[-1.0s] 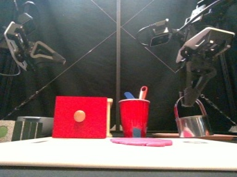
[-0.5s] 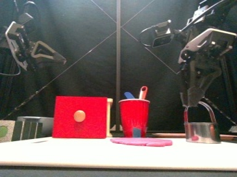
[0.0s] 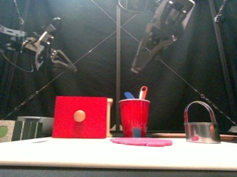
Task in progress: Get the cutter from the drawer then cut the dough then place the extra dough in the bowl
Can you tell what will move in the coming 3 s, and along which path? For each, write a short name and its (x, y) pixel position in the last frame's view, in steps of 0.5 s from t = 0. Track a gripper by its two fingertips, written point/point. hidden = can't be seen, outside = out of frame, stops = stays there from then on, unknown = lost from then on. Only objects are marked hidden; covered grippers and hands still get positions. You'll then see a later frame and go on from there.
left gripper: (75, 71)/(76, 69) (84, 83)/(85, 81) (90, 93)/(92, 92) (90, 98)/(93, 97) (90, 99)/(93, 99) stops
right gripper: (136, 73)/(133, 71) (115, 82)/(111, 80) (94, 92)/(91, 90) (77, 105)/(73, 102) (68, 115)/(65, 112) (72, 122)/(69, 120) (74, 119)/(71, 116)

